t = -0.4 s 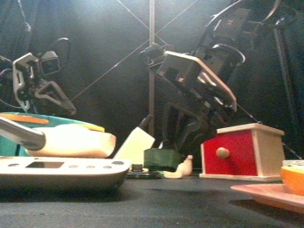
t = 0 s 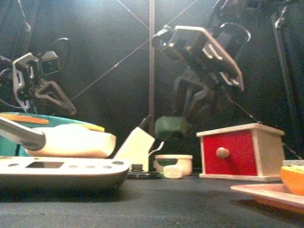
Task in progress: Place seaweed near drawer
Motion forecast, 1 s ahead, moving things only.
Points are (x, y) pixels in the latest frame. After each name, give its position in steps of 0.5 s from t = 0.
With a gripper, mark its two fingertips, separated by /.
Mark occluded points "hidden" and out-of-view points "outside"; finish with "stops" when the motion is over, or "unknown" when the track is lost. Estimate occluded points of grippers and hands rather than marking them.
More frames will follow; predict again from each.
green seaweed piece: (172, 127) (261, 139) (290, 152)
right gripper: (176, 123)/(184, 124) (261, 136)/(271, 136) (289, 150)/(298, 150)

